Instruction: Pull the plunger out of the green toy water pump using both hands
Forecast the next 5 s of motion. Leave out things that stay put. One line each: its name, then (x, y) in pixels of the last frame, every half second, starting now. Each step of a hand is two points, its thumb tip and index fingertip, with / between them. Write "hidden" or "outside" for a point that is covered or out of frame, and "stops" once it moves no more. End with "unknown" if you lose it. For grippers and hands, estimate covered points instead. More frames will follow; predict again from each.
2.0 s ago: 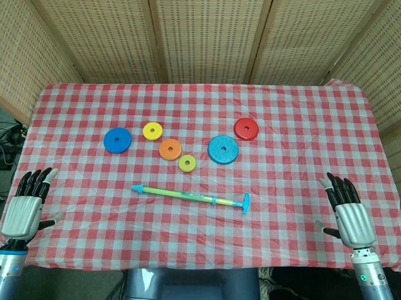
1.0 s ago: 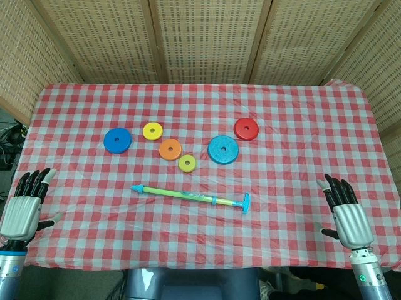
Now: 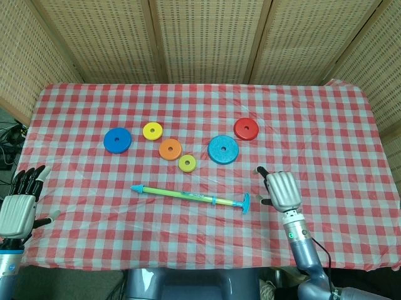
green and blue toy water pump: (192, 197) (192, 197) (192, 197) (192, 197) (192, 196) (192, 194) (190, 183) (191, 167) (199, 159) (209, 155) (211, 157)
left robot hand: (60, 211)/(50, 166) (56, 211)/(45, 165) (58, 211)/(47, 166) (58, 211)/(46, 166) (57, 211)/(46, 166) (58, 211)/(46, 166) (62, 207)/(53, 162) (84, 183)/(84, 145) (113, 158)/(118, 139) (136, 157)/(140, 141) (140, 154)/(143, 140)
right robot hand: (257, 196)/(254, 172) (227, 207)/(225, 191) (232, 207)/(233, 193) (234, 207)/(234, 196) (237, 204)/(237, 195) (238, 203)/(238, 194) (239, 193)/(240, 184) (242, 179)/(243, 169) (249, 170)/(249, 161) (258, 169)/(259, 160) (259, 171)/(261, 161)

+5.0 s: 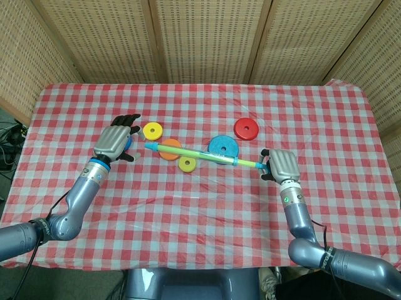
green and blue toy water pump: (211, 157) (211, 157) (211, 159) (212, 161) (212, 162) (212, 162) (210, 160) (207, 159) (205, 160) (208, 172) (210, 180)
left robot hand: (140, 154)/(143, 140) (146, 155)/(151, 139) (153, 156)/(158, 141) (157, 157)/(161, 143) (157, 159)/(160, 147) (152, 162)/(154, 150) (135, 163)/(137, 152) (122, 163)/(125, 152) (116, 163)/(118, 152) (116, 168)/(121, 142) (110, 173)/(115, 136)
right robot hand: (259, 171)/(261, 161) (260, 172)/(261, 162) (260, 174)/(262, 164) (261, 175)/(262, 165) (263, 175)/(264, 165) (269, 172)/(270, 163) (280, 167)/(281, 158) (288, 166)/(290, 157) (292, 167)/(293, 158) (294, 177)/(296, 155) (298, 187)/(302, 151)

